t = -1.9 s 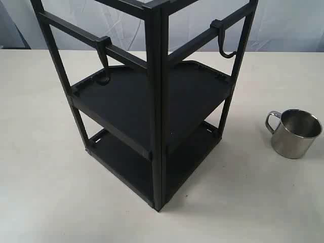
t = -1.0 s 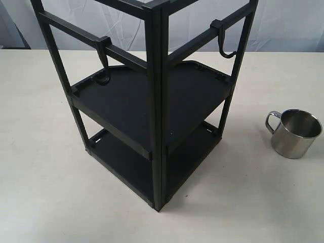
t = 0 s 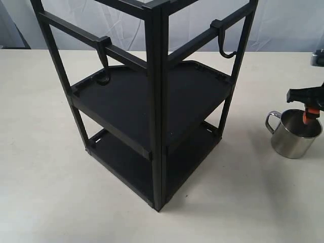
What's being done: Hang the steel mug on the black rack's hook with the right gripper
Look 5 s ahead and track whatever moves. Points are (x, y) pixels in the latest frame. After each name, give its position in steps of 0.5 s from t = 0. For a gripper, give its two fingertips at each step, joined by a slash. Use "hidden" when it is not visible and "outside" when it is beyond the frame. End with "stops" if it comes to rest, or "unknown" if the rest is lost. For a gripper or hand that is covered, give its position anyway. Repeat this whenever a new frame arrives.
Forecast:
steel mug: (295, 133) (305, 119) (274, 110) (296, 86) (321, 79) (319, 87) (308, 99) (309, 97) (299, 83) (277, 74) (277, 65)
robot's right gripper: (305, 124)/outside outside (292, 110)/(293, 110) outside outside outside outside outside outside (298, 67)/(300, 67) (295, 64)/(296, 64)

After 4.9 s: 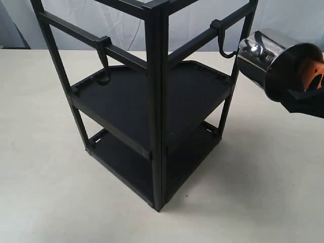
steel mug: (278, 66) (273, 64) (266, 65) (261, 71) (252, 78) (239, 89) (239, 91) (233, 97) stops
robot's right gripper: (299, 62)/(300, 62) (294, 58)/(296, 58) (288, 58)/(290, 58) (279, 69)/(280, 68) (277, 70)/(279, 70) (261, 84)/(287, 77) (270, 88)/(296, 83) (279, 82)/(305, 79) (300, 76)/(320, 76) outside outside

